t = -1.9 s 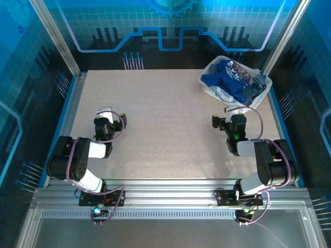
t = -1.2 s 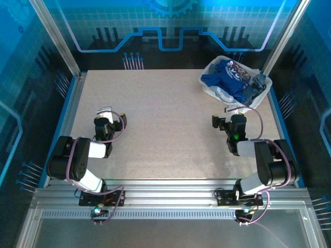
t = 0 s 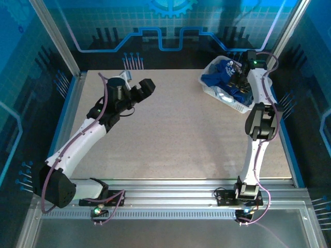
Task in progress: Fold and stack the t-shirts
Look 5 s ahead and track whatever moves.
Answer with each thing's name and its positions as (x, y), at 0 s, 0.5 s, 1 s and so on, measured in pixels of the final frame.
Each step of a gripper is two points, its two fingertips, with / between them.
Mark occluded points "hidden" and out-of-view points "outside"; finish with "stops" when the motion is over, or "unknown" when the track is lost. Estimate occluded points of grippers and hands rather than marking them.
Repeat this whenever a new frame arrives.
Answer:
blue printed t-shirt: (229, 79) (229, 79) (229, 79) (228, 53) (195, 76) (150, 124) (147, 124) (145, 124) (152, 121) (175, 113) (179, 112)
robot's left gripper: (140, 92)/(153, 84) (145, 94)/(156, 86) (148, 90)/(158, 83) (145, 91)/(155, 84) (121, 100)/(135, 91) (120, 115)/(132, 108) (145, 139)/(161, 137) (135, 133)/(136, 133) (121, 127)/(128, 124) (164, 117)/(181, 118) (178, 114)/(181, 115)
robot's right gripper: (231, 86)/(240, 90) (231, 84)/(237, 88) (232, 89)/(233, 89) (238, 30)/(238, 30) (167, 42)/(167, 42) (158, 112)/(169, 112) (184, 130)/(194, 132) (172, 120)/(181, 123) (174, 110)/(174, 110) (178, 87)/(178, 88) (189, 91)/(189, 92)

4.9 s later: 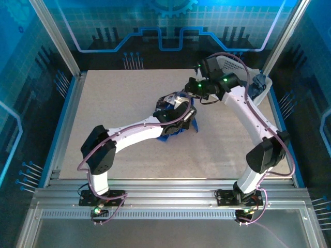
blue printed t-shirt: (177, 114) (189, 107) (228, 98) (174, 112) (163, 114) (163, 114) (163, 114) (160, 117) (159, 116) (161, 114) (163, 112)
robot's left gripper: (176, 115)/(187, 117) (187, 106)/(187, 106) (203, 66)/(203, 66) (109, 87)/(117, 83) (124, 133)/(131, 129) (127, 137)/(133, 132) (130, 133)/(131, 132) (109, 133)/(109, 133) (99, 125)/(99, 125) (111, 112)/(113, 112) (108, 132)/(118, 128)
robot's right gripper: (186, 92)/(186, 92) (206, 82)/(207, 82) (237, 29)/(237, 29) (155, 74)/(164, 77) (187, 107)/(194, 109) (215, 145)/(222, 149) (215, 149)/(215, 149) (218, 134)/(219, 134) (221, 137)/(221, 137) (230, 128)/(230, 128) (228, 129)/(228, 129)

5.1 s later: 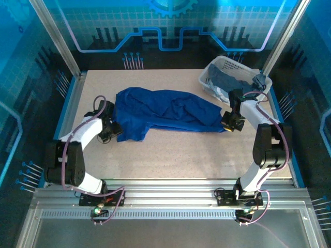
blue printed t-shirt: (163, 112) (163, 112) (162, 113) (159, 118) (158, 126) (158, 126) (156, 119) (164, 104) (191, 120) (209, 135) (209, 135)
robot's left gripper: (109, 138)/(119, 133) (116, 139)/(120, 136) (105, 123)/(105, 123) (89, 131)/(89, 131) (91, 137)/(91, 137) (93, 136)/(93, 136) (96, 124)/(96, 123) (67, 69)/(67, 69) (86, 72)/(88, 70) (157, 134)/(166, 131) (169, 132)/(176, 133)
robot's right gripper: (227, 129)/(228, 129) (227, 133)/(227, 133) (226, 131)/(227, 132) (224, 138)/(224, 139) (220, 155)/(227, 159) (208, 158)/(216, 163) (207, 136)/(207, 136) (210, 78)/(211, 78) (217, 84)/(218, 85) (231, 116)/(231, 116) (232, 118)/(233, 118)

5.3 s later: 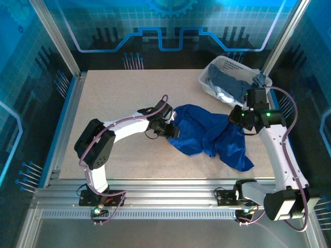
blue printed t-shirt: (209, 135) (210, 135) (210, 135) (206, 131) (194, 132) (191, 133) (189, 128) (182, 116) (162, 107) (140, 105) (142, 69)
robot's left gripper: (169, 134)/(176, 135) (172, 138)/(176, 139) (173, 139)/(173, 139) (164, 115)/(164, 115) (145, 152)/(153, 149) (144, 152)/(153, 149) (150, 152)/(155, 152) (145, 110)/(145, 110) (101, 64)/(101, 64) (83, 29)/(84, 28) (87, 23)/(87, 23)
robot's right gripper: (232, 118)/(232, 118) (232, 118)/(232, 118) (232, 119)/(232, 119) (234, 109)/(235, 109) (228, 122)/(228, 122) (228, 122)/(228, 122) (228, 122)/(228, 122) (224, 109)/(224, 109) (226, 74)/(227, 74) (212, 56)/(212, 56) (192, 23)/(192, 23)

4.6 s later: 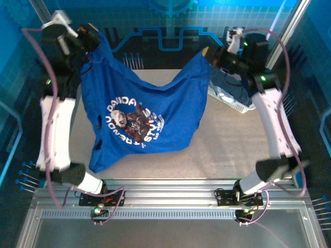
blue printed t-shirt: (141, 110) (142, 58) (133, 69) (132, 104) (145, 117) (151, 117) (151, 117) (152, 117) (152, 117) (157, 114) (162, 110)
white plastic laundry basket: (235, 85) (235, 85) (235, 85) (235, 85) (235, 85) (235, 85) (240, 85) (244, 84) (248, 84) stops
robot's left gripper: (91, 28)/(91, 28) (79, 12)/(79, 12) (92, 79)/(92, 79) (124, 161)/(124, 161) (134, 158)/(134, 158) (137, 151)/(142, 141) (123, 131)/(125, 121) (116, 131)/(118, 121) (110, 130)/(114, 122) (113, 125)/(117, 118) (130, 103)/(135, 96)
robot's right gripper: (204, 52)/(204, 53) (195, 18)/(195, 18) (186, 58)/(186, 59) (193, 126)/(193, 126) (216, 130)/(216, 130) (212, 120)/(221, 124) (190, 97)/(196, 99) (209, 88)/(214, 92) (199, 91)/(204, 94) (184, 102)/(190, 104) (201, 97)/(205, 100)

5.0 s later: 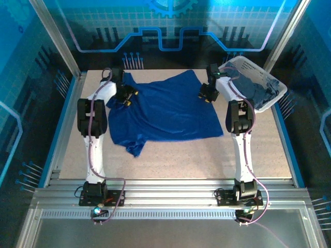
blue printed t-shirt: (162, 110) (162, 110) (162, 110) (162, 110) (160, 111) (158, 113) (160, 115) (163, 117) (162, 120) stops
robot's left gripper: (130, 102)/(135, 95) (121, 118)/(128, 109) (130, 143)/(138, 135) (132, 142)/(132, 142) (110, 164)/(110, 164) (108, 167)/(108, 167) (109, 166)/(109, 166) (113, 163)/(113, 163) (111, 169)/(111, 169) (113, 171)/(113, 171) (117, 146)/(117, 146)
robot's right gripper: (201, 97)/(205, 100) (194, 99)/(201, 102) (194, 114)/(200, 117) (196, 115)/(203, 119) (200, 121)/(207, 124) (218, 128)/(225, 132) (219, 135)/(224, 138) (227, 139)/(227, 139) (223, 145)/(224, 145) (226, 150)/(227, 150) (227, 145)/(227, 145)

